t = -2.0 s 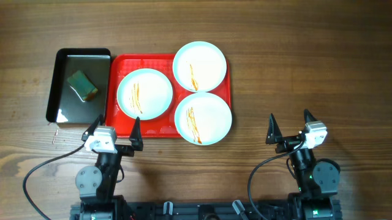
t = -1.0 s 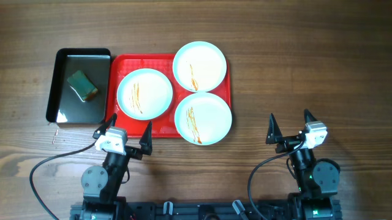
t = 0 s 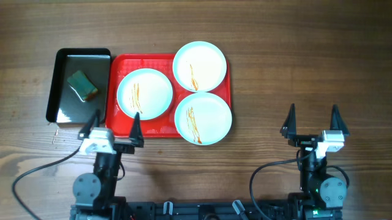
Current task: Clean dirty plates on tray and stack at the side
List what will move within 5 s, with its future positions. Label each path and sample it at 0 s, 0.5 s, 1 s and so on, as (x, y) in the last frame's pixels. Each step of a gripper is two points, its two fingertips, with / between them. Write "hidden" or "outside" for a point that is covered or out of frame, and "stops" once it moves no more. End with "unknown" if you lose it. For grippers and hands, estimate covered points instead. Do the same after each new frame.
green and yellow sponge: (82, 86) (82, 86) (82, 86) (82, 86) (82, 86) (83, 86) (83, 86) (88, 89) (88, 86) (93, 85) (131, 93)
robot's left gripper: (101, 109)/(136, 112) (86, 67)/(125, 69) (87, 58)/(121, 54) (90, 55)/(122, 50) (62, 85)/(92, 68) (60, 81)/(90, 65) (68, 76)/(91, 63) (81, 88)/(95, 80) (86, 82)/(86, 82) (82, 77)/(83, 77) (134, 95)/(134, 95)
robot's right gripper: (294, 104)/(333, 105) (302, 83)/(346, 83) (268, 26)/(304, 16) (210, 26)/(231, 23) (165, 66)/(174, 65) (167, 90)/(175, 90) (170, 89)/(170, 89) (169, 88)/(169, 88) stops

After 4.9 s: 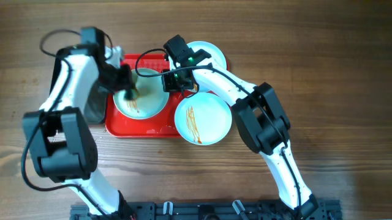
green and yellow sponge: (130, 92) (137, 98) (133, 98) (140, 96) (130, 106) (140, 98) (141, 99) (141, 99) (128, 84) (114, 71) (113, 70)
pale blue plate: (141, 94) (143, 92) (143, 93) (142, 96) (140, 95) (141, 93) (142, 95) (143, 93) (141, 91) (143, 88) (162, 63)
robot's left gripper: (130, 86)/(130, 85) (136, 94)/(136, 94) (143, 95)/(143, 95) (139, 94)/(139, 94) (125, 95)/(125, 95) (141, 103)/(141, 103) (133, 94)/(133, 94) (147, 95)/(147, 95) (124, 73)/(124, 72) (109, 66)/(110, 66) (109, 64)/(109, 64)
robot's right gripper: (167, 89)/(167, 89) (167, 88)/(168, 88) (168, 88)/(168, 88) (165, 90)/(166, 90) (165, 90)/(165, 90) (166, 90)/(166, 90) (164, 90)/(165, 90) (167, 88)/(168, 88) (167, 87)/(168, 87) (166, 90)/(166, 90) (190, 56)/(190, 56)

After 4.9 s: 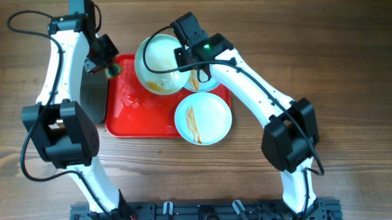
green and yellow sponge: (113, 70) (113, 70) (113, 70) (113, 69) (113, 69) (114, 69) (131, 90) (128, 87) (129, 80) (119, 79) (109, 82)
pale blue plate: (162, 64) (162, 58) (149, 75) (137, 102) (135, 105) (135, 96) (140, 82) (139, 78) (141, 79) (140, 78) (148, 81)
robot's left gripper: (109, 64)/(109, 64) (109, 63)/(109, 63) (109, 63)/(109, 63) (109, 63)/(109, 63) (109, 63)/(109, 63) (110, 63)/(110, 63) (133, 88)/(133, 88) (126, 83)/(126, 83) (121, 57)/(121, 57) (115, 60)/(115, 60) (109, 76)/(109, 76)
robot's right gripper: (189, 57)/(189, 57) (184, 51)/(184, 50) (170, 64)/(170, 64) (158, 90)/(166, 87) (146, 85)/(156, 77) (156, 82)/(157, 82) (166, 76)/(166, 76) (165, 76)/(165, 76) (165, 76)/(166, 76) (159, 78)/(169, 77) (167, 87)/(167, 87)

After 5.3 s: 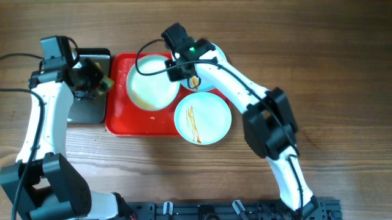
green and yellow sponge: (104, 84) (103, 85) (104, 86) (106, 87) (112, 90) (116, 94) (120, 93) (124, 90) (128, 86) stops
pale blue plate: (153, 82) (155, 61) (172, 58) (250, 37) (278, 70) (279, 81) stops
pale blue plate: (203, 119) (203, 119) (203, 119) (203, 119) (203, 119) (203, 119) (200, 118) (195, 117) (189, 116) (171, 108) (156, 100)
robot's left gripper: (98, 78)/(99, 78) (98, 79)/(98, 79) (98, 80)/(98, 80) (98, 81)/(98, 81) (109, 81)/(109, 81) (108, 87)/(108, 87) (125, 79)/(125, 79) (126, 75)/(126, 75) stops
robot's right gripper: (178, 70)/(178, 70) (171, 50)/(171, 50) (170, 59)/(170, 59) (295, 35)/(295, 35) (302, 90)/(302, 90) (289, 49)/(301, 56) (228, 93)/(239, 93) (228, 111)/(234, 111) (229, 115)/(229, 115) (179, 82)/(180, 82) (184, 89)/(193, 88)

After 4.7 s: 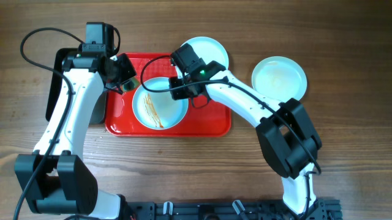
green and yellow sponge: (130, 85) (130, 86) (131, 87) (132, 91) (136, 90) (148, 107) (137, 92) (132, 83) (148, 92) (143, 93) (132, 100)
pale blue plate: (160, 103) (154, 98) (147, 93) (142, 90) (143, 91) (144, 96) (144, 85) (144, 80) (142, 93) (138, 93) (137, 94)
robot's left gripper: (126, 75)/(126, 75) (128, 77)/(128, 77) (128, 78)/(128, 78) (130, 83)/(130, 83) (134, 83)/(134, 83) (151, 104)/(151, 104) (127, 96)/(127, 96) (136, 74)/(137, 74) (145, 94)/(145, 94) (139, 92)/(139, 92) (128, 97)/(128, 97)
robot's right gripper: (172, 92)/(180, 91) (185, 92)/(190, 92) (165, 87)/(166, 87) (169, 87)/(169, 87) (169, 88)/(169, 88) (169, 89)/(169, 89) (166, 89)/(167, 89) (170, 85)/(170, 85) (167, 88)/(167, 88) (164, 90)/(164, 90) (164, 90)/(164, 90)

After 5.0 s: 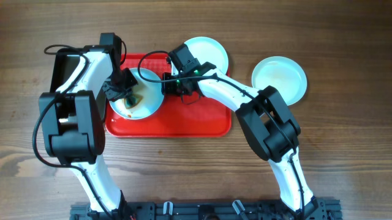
green and yellow sponge: (132, 100) (136, 95) (149, 87) (135, 82) (122, 77) (117, 76) (125, 82) (111, 72) stops
pale blue plate: (137, 94) (141, 89) (143, 89) (141, 87) (140, 87) (140, 91) (140, 92) (156, 92) (176, 64) (169, 64) (162, 65)
pale blue plate: (202, 62) (208, 60) (212, 61) stops
red tray: (168, 94) (175, 92) stops
robot's left gripper: (128, 97)/(128, 97) (136, 90)/(136, 90) (148, 83)/(148, 83) (128, 92)/(128, 92) (113, 63)/(120, 59) (101, 57)/(105, 54) (121, 80)/(132, 74) (109, 67)/(109, 67) (107, 64)/(107, 64) stops
robot's right gripper: (164, 90)/(164, 90) (168, 87)/(168, 87) (170, 85)/(170, 85) (165, 88)/(166, 88) (161, 88)/(170, 88) (167, 90)/(167, 90) (167, 90)/(167, 90) (182, 87)/(182, 87) (202, 54)/(203, 54) (191, 50)/(192, 50) (192, 43)/(193, 43)

